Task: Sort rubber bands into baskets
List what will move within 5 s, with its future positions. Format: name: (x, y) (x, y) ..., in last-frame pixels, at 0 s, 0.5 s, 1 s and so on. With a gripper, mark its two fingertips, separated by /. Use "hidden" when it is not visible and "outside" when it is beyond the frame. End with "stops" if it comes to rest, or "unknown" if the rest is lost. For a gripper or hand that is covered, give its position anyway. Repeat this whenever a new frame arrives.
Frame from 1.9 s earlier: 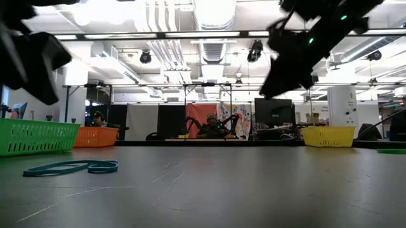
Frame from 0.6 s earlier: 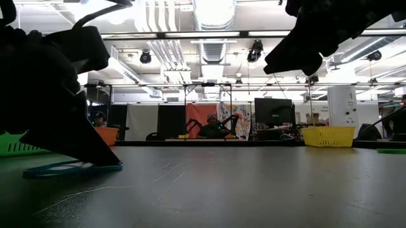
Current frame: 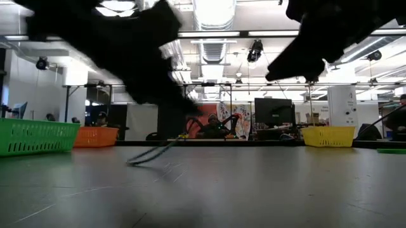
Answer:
teal rubber band: (160, 143) (219, 134) (219, 146) (218, 151) (216, 152) (213, 152) (212, 151) (236, 141) (275, 128) (301, 132) (322, 136)
left gripper: (200, 115)/(202, 113) (232, 117)/(234, 115) (221, 120)/(222, 117) (189, 111)/(191, 107) (170, 107)/(173, 102) (170, 107)/(173, 102) (170, 107)/(173, 102) (169, 106)/(171, 101) (168, 106)/(170, 101) (167, 104)/(170, 99) (168, 99)/(171, 93)
right gripper: (268, 80)/(268, 68) (287, 104)/(284, 99) (265, 124)/(261, 120) (236, 147)/(233, 142) (210, 156)/(207, 151) (200, 156)/(198, 151) (204, 155)/(202, 151) (232, 138)/(230, 136) (275, 118)/(274, 117) (300, 126)/(302, 125) (319, 132)/(324, 132)

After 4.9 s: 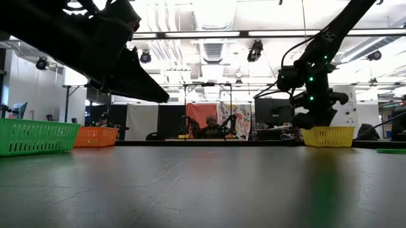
green rubber band: hidden hidden hidden hidden hidden hidden hidden (331, 106) (228, 137) (217, 151) (218, 152)
thin teal rubber band: hidden hidden hidden hidden hidden hidden hidden (331, 115) (231, 144) (219, 155) (219, 155)
large teal rubber band: hidden hidden hidden hidden hidden hidden hidden (359, 138) (268, 158) (263, 160) (263, 160)
black rubber band: hidden hidden hidden hidden hidden hidden hidden (356, 133) (264, 157) (254, 159) (254, 159)
left gripper: (166, 103)/(169, 96) (175, 85)/(180, 78) (184, 68)/(190, 59) (191, 55)/(198, 46) (190, 61)/(197, 52) (191, 65)/(196, 59) (186, 67)/(190, 60) (164, 63)/(167, 57) (134, 70)/(138, 63) (143, 92)/(147, 87) (162, 119)/(165, 114)
right gripper: (319, 132)/(324, 132) outside outside outside outside outside outside (332, 107)/(326, 103) (234, 128)/(228, 123) (239, 119)/(232, 116) (227, 104)/(222, 99)

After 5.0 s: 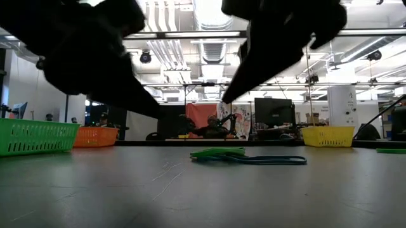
green rubber band: (218, 152) (218, 152) (217, 153) (217, 153) (217, 152) (218, 145) (215, 106) (200, 77) (209, 123) (212, 147) (214, 163)
thin teal rubber band: (219, 155) (219, 155) (219, 152) (219, 149) (219, 149) (220, 146) (221, 123) (205, 89) (207, 134) (219, 148) (227, 157)
large teal rubber band: (263, 160) (263, 160) (263, 160) (261, 160) (262, 160) (261, 157) (248, 137) (214, 112) (209, 142) (218, 158) (224, 168)
black rubber band: (254, 159) (254, 159) (254, 159) (254, 159) (254, 159) (252, 158) (240, 148) (215, 134) (195, 154) (214, 160) (225, 163)
left gripper: (162, 119)/(165, 114) (214, 136)/(216, 131) (218, 156)/(220, 151) (218, 155)/(222, 148) (215, 163)/(220, 155) (220, 148)/(223, 144) (220, 95)/(224, 89) (208, 62)/(212, 56) (219, 108)/(223, 104) (212, 131)/(218, 126) (220, 152)/(227, 145)
right gripper: (227, 104)/(222, 99) (246, 113)/(240, 108) (254, 113)/(248, 108) (254, 113)/(248, 108) (255, 114)/(249, 109) (261, 118)/(255, 113) (273, 125)/(265, 119) stops

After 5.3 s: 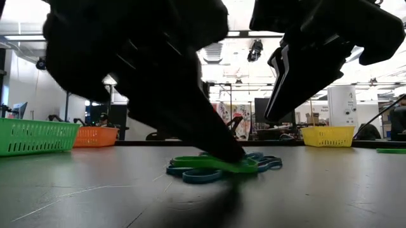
green rubber band: (214, 163) (214, 163) (212, 164) (205, 115) (197, 66) (197, 71) (196, 73) (194, 80) (187, 110) (195, 141) (203, 151)
thin teal rubber band: (227, 158) (222, 159) (218, 160) (216, 116) (211, 74) (206, 80) (207, 82) (205, 92) (195, 117) (195, 145) (200, 153)
left gripper: (237, 164)/(245, 155) (237, 164)/(244, 157) (230, 170)/(236, 165) (221, 111)/(225, 105) (211, 50)/(215, 42) (207, 54)/(210, 45) (208, 55)/(211, 47) (206, 62)/(209, 55) (196, 91)/(199, 85) (189, 111)/(193, 104) (185, 123)/(190, 117)
right gripper: (272, 123)/(265, 117) (273, 124)/(265, 118) (273, 124)/(265, 118) (264, 106)/(258, 101) (247, 89)/(242, 83) (222, 88)/(217, 80) (218, 75)/(213, 70) (219, 73)/(215, 69) (243, 100)/(240, 96) (253, 114)/(249, 110) (227, 129)/(224, 126)

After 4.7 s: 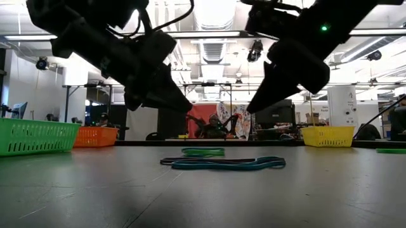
thin teal rubber band: (200, 153) (200, 153) (200, 150) (200, 146) (199, 137) (198, 128) (195, 111) (192, 87) (223, 105) (292, 110) (305, 108)
left gripper: (187, 113)/(192, 106) (183, 130)/(188, 124) (180, 133)/(186, 128) (176, 136)/(184, 131) (165, 124)/(172, 120) (157, 117)/(163, 113) (157, 118)/(161, 114) (157, 119)/(160, 115) (148, 108)/(153, 104) (159, 128)/(162, 124) (175, 120)/(178, 115)
right gripper: (251, 113)/(247, 110) (212, 140)/(208, 137) (210, 138)/(206, 135) (207, 137)/(204, 134) (199, 122)/(197, 119) (195, 104)/(192, 101) (194, 86)/(191, 84) (192, 67)/(188, 64) (226, 82)/(224, 80) (292, 93)/(290, 92) (305, 90)/(302, 89)

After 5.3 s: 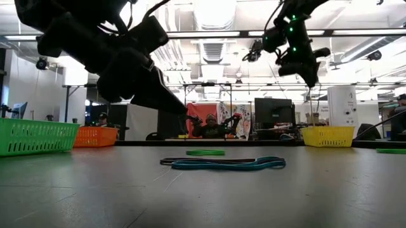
green rubber band: (206, 153) (206, 153) (206, 153) (206, 153) (206, 153) (206, 153) (206, 153) (206, 153) (206, 153) (202, 148) (188, 126)
thin teal rubber band: (312, 107) (320, 111) (322, 129) hidden hidden hidden hidden hidden hidden hidden hidden
left gripper: (185, 115)/(188, 110) (185, 117)/(188, 111) (183, 120)/(187, 115) (183, 122)/(187, 117) (175, 118)/(180, 112) (172, 106)/(177, 101) (190, 111)/(193, 106) (200, 137)/(203, 131) (209, 157)/(212, 151) (208, 151)/(211, 146) (185, 124)/(189, 122)
right gripper: (312, 88)/(310, 87) (321, 96)/(318, 95) (325, 117)/(322, 116) (314, 114)/(307, 114) (278, 104)/(272, 104) (234, 84)/(231, 79) (241, 67)/(237, 61) (259, 80)/(255, 74) (272, 91)/(269, 86) (271, 93)/(267, 87) (272, 96)/(268, 90)

